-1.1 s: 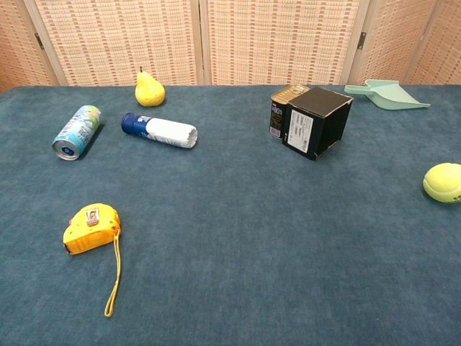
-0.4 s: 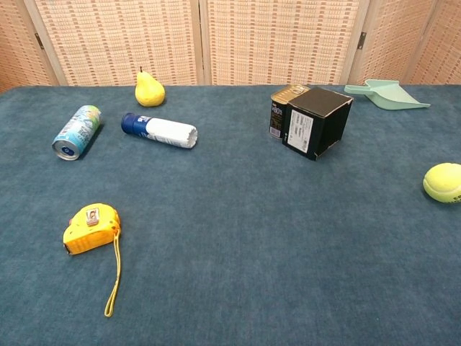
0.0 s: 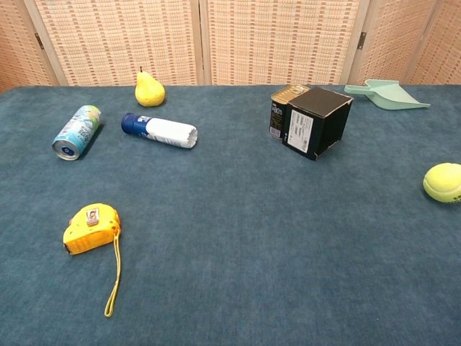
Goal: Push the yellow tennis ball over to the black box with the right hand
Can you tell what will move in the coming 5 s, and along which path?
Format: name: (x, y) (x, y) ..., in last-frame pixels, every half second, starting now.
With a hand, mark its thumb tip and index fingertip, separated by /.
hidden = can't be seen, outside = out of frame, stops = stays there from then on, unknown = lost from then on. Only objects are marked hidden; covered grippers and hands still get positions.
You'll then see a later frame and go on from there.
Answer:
yellow tennis ball: (444, 182) (444, 182) (415, 162) (384, 142) (379, 140) (374, 138) (361, 134) (354, 132) (355, 132) (354, 131) (344, 128)
right robot hand: outside outside (453, 200)/(451, 205) (449, 180)/(445, 184) (455, 160)/(453, 164) (433, 152)/(427, 157) (399, 157)/(392, 159) (378, 155)/(372, 158) (384, 151)/(379, 154) (395, 145)/(389, 148) (378, 147)/(373, 149)

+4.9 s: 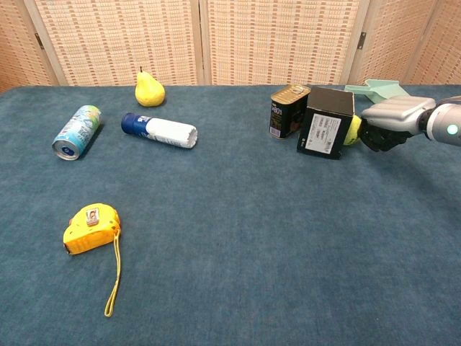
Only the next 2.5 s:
right robot hand: (381, 148)/(376, 150) (364, 143)/(359, 145) (364, 145)/(356, 138) (355, 162)/(339, 132) (376, 166)/(347, 136) (421, 162)/(390, 117)

